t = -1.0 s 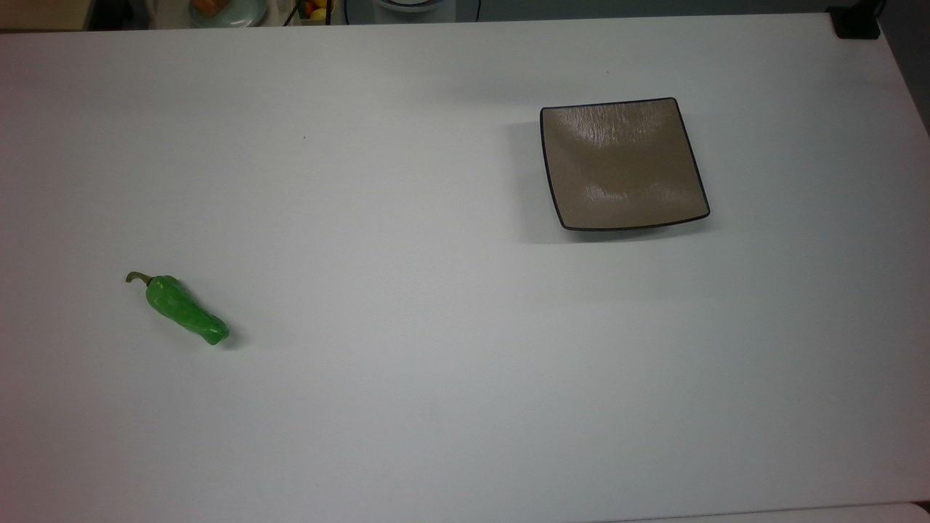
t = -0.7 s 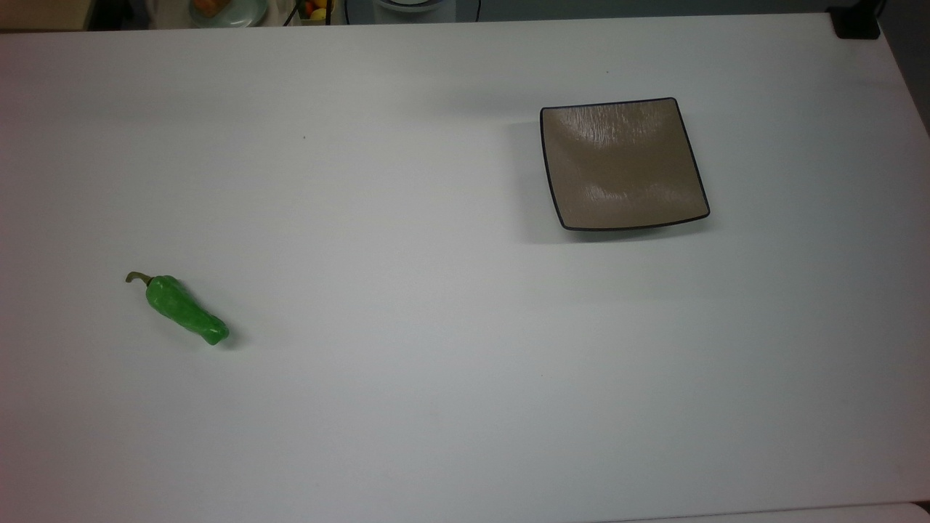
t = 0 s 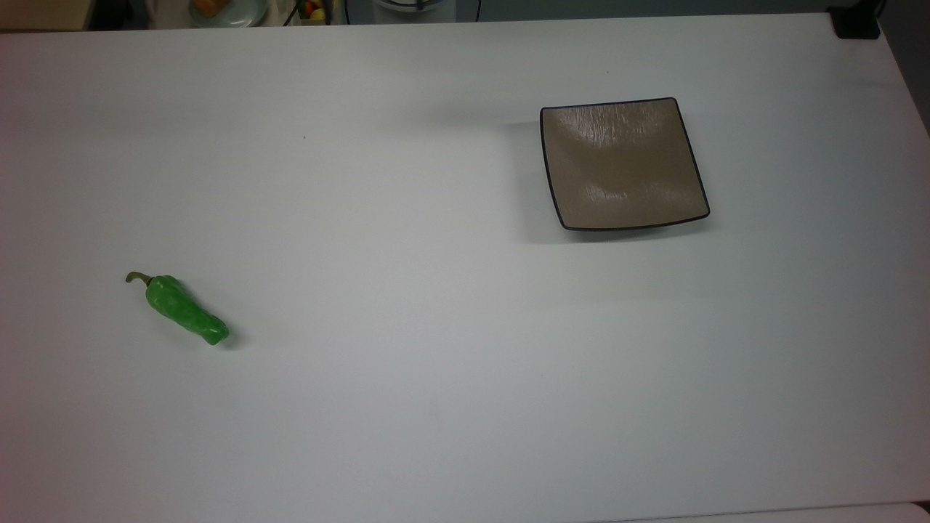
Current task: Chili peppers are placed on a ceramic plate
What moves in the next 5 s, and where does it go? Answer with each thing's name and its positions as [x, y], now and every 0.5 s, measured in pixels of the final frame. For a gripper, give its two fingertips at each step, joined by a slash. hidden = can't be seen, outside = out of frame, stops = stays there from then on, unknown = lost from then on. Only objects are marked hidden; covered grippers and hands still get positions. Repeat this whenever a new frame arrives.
green chili pepper: [182, 307] [182, 307] [182, 307] [182, 307] [182, 307] [185, 306] [193, 301] [190, 294] [185, 232] [234, 109] [372, 11]
black two-finger gripper: outside [263, 102]/[349, 74] [201, 214]/[285, 181] [186, 298]/[266, 269] [175, 335]/[249, 308] [180, 342]/[242, 318] [193, 342]/[233, 326] [194, 341]/[223, 330] [191, 284]/[223, 272] [244, 165]/[277, 152] [381, 63]/[415, 50]

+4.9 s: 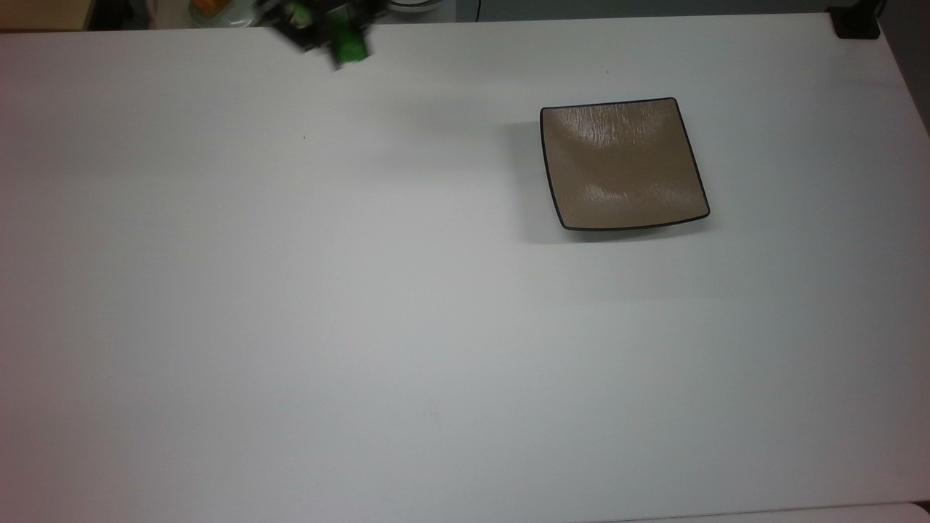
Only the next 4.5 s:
green chili pepper: [324, 15] [500, 3] [593, 55] [612, 128] [613, 157] [613, 164] stops
black two-finger gripper: [336, 68]/[369, 54] [503, 50]/[535, 40] [593, 101]/[625, 94] [612, 170]/[642, 164] [612, 198]/[641, 194] [611, 206]/[640, 200] [599, 206]/[648, 199] [592, 204]/[658, 196] [562, 163]/[637, 156] outside

